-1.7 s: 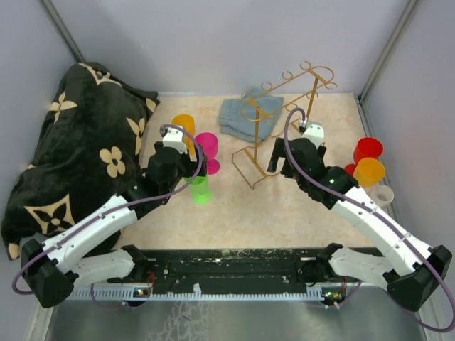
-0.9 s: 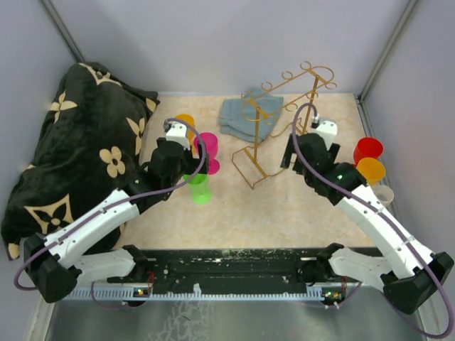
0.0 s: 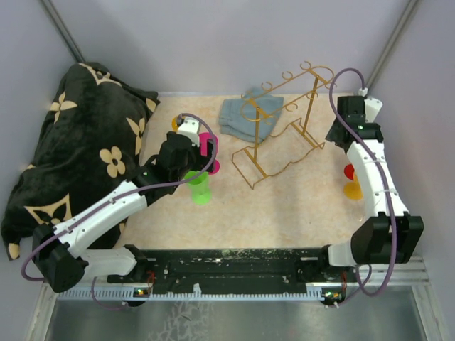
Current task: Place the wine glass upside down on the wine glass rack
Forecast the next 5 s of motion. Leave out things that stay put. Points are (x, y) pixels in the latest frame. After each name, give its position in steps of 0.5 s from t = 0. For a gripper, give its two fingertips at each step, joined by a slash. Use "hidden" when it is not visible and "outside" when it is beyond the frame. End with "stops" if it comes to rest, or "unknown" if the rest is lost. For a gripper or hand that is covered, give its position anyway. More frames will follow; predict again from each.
red wine glass: (364, 155) (364, 155) (364, 155) (363, 155) (361, 158) (367, 134) (375, 100) (362, 53) (314, 33) (283, 40) (272, 54)
robot's left gripper: (189, 149)/(214, 154) (189, 155)/(213, 160) (190, 156)/(214, 160) (190, 157)/(214, 161) (191, 158)/(215, 162) (192, 152)/(216, 157) (193, 137)/(219, 142) (190, 118)/(217, 124) (168, 85)/(194, 86) (192, 64)/(207, 72) (212, 70)/(205, 75)
robot's right gripper: (339, 139)/(358, 149) (349, 133)/(366, 142) (350, 139)/(366, 147) (352, 144)/(360, 149) (355, 146)/(356, 146) (362, 128)/(363, 129) (372, 89)/(373, 89) (371, 48)/(372, 49) (319, 29)/(320, 29) (299, 46)/(299, 45) (296, 52)/(296, 52)

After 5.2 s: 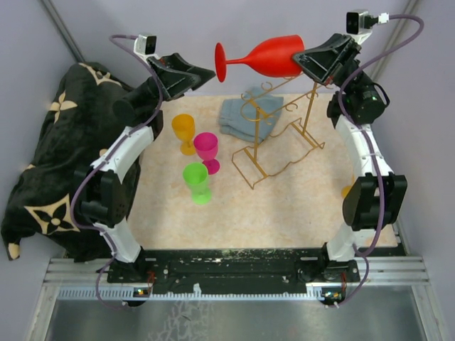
red wine glass: (267, 58) (250, 65) (247, 62) (245, 62) (237, 59) (222, 45) (228, 38) (233, 37) (246, 52) (244, 71) (240, 77)
robot's left gripper: (213, 72)/(199, 76) (214, 73)/(195, 73) (211, 70)/(197, 70) (203, 70)/(203, 70) (198, 65)/(198, 65) (184, 56)/(184, 56) (203, 44)/(203, 44) (220, 35)/(220, 35) (239, 49)/(239, 49) (241, 68)/(241, 68) (235, 69)/(235, 69)
robot's right gripper: (291, 55)/(291, 54) (274, 61)/(274, 61) (271, 59)/(270, 59) (270, 57)/(269, 57) (271, 59)/(265, 58) (284, 65)/(280, 62) (286, 74)/(287, 70) (290, 82)/(294, 79) (295, 88)/(300, 86) (295, 91)/(300, 89) (293, 93)/(298, 91)

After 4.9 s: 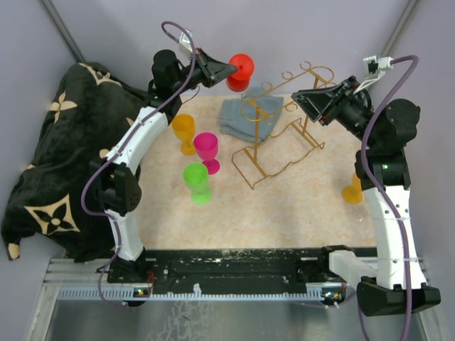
red wine glass: (240, 75) (240, 85) (240, 93) (243, 100) (242, 108) (244, 112) (246, 116) stops
robot's left gripper: (236, 68)/(236, 68) (236, 82)/(236, 82) (238, 85)/(238, 85) (241, 92)/(241, 92) (243, 99)/(243, 99) (243, 101)/(244, 99) (237, 105)/(243, 99) (219, 99)/(225, 94) (214, 108)/(221, 104) (213, 114)/(220, 112) (209, 115)/(215, 113)
robot's right gripper: (294, 93)/(299, 91) (293, 93)/(298, 91) (293, 93)/(297, 92) (293, 94)/(297, 92) (292, 96)/(296, 94) (292, 96)/(296, 95) (292, 97)/(297, 96) (312, 92)/(319, 94) (337, 126)/(345, 130) (347, 148)/(354, 151) (353, 160)/(360, 164)

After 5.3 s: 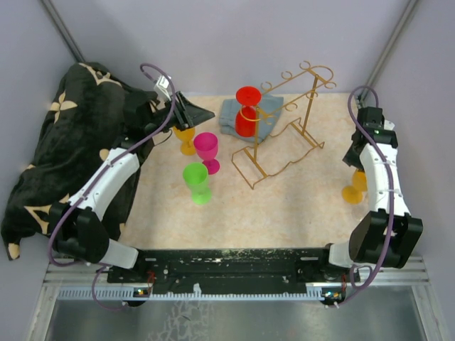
orange wine glass: (364, 180) (363, 180) (361, 177) (370, 144) (373, 95) (337, 56) (306, 41) (284, 71) (269, 84) (264, 83) (261, 80)
robot's left gripper: (207, 116)/(213, 114) (206, 118)/(212, 116) (205, 118)/(210, 115) (203, 112)/(209, 109) (203, 102)/(208, 98) (206, 91)/(208, 87) (219, 85)/(213, 81) (228, 79)/(215, 76) (225, 78)/(211, 74) (220, 77)/(219, 77) (216, 74)/(216, 74)
robot's right gripper: (353, 166)/(360, 170) (350, 169)/(358, 173) (352, 171)/(352, 172) (361, 140)/(362, 141) (377, 89)/(378, 89) (365, 39)/(365, 39) (317, 48)/(316, 48) (301, 82)/(301, 81) (289, 89)/(289, 89) (286, 89)/(285, 89) (286, 88)/(282, 85)

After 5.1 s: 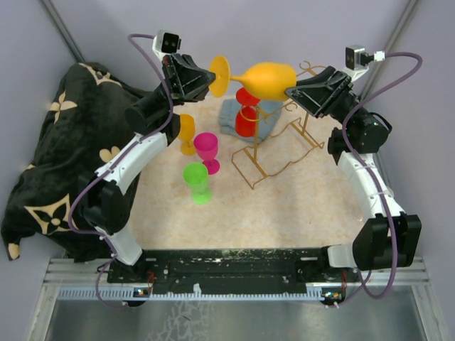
orange wine glass: (260, 80) (249, 69) (236, 52) (238, 52) (243, 61) (249, 70) (255, 79) (263, 86) (264, 91) stops
robot's left gripper: (215, 73)/(215, 73) (207, 61)/(207, 61) (205, 47)/(205, 47) (215, 42)/(215, 42) (224, 49)/(224, 49) (243, 62)/(243, 62) (251, 67)/(251, 67) (258, 74)/(258, 74) (260, 80)/(260, 80) stops
robot's right gripper: (285, 88)/(281, 85) (281, 90)/(280, 88) (282, 98)/(285, 95) (285, 104)/(288, 101) (285, 106)/(288, 103) (286, 108)/(290, 105) stops

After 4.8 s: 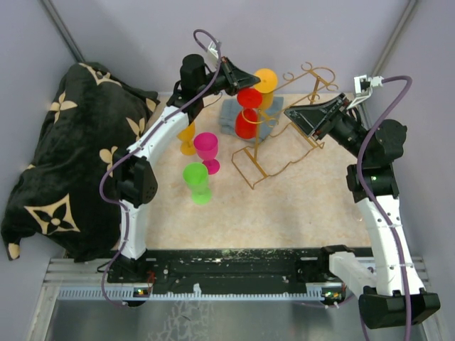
red wine glass: (247, 119) (247, 119) (254, 118) (255, 118) (258, 117) (255, 117) (243, 117) stops
orange wine glass: (264, 92) (265, 89) (266, 92) (262, 95) (257, 99) (265, 102) (267, 107) stops
robot's left gripper: (260, 81)/(260, 81) (261, 78)/(261, 78) (262, 80)/(262, 80) (262, 82)/(263, 80) (261, 81)/(264, 78) (260, 81)/(263, 77) (258, 73)/(262, 70) (249, 73)/(252, 71) (223, 96)/(228, 97) (209, 112)/(216, 115) (213, 118)/(219, 119)
robot's right gripper: (286, 109)/(290, 107) (286, 110)/(289, 108) (286, 110)/(289, 108) (286, 110)/(290, 108) (285, 111)/(289, 109) (285, 112)/(289, 110) (285, 113)/(289, 112) (294, 109)/(301, 109) (311, 121)/(320, 123) (341, 138)/(352, 142) (356, 159)/(365, 163)

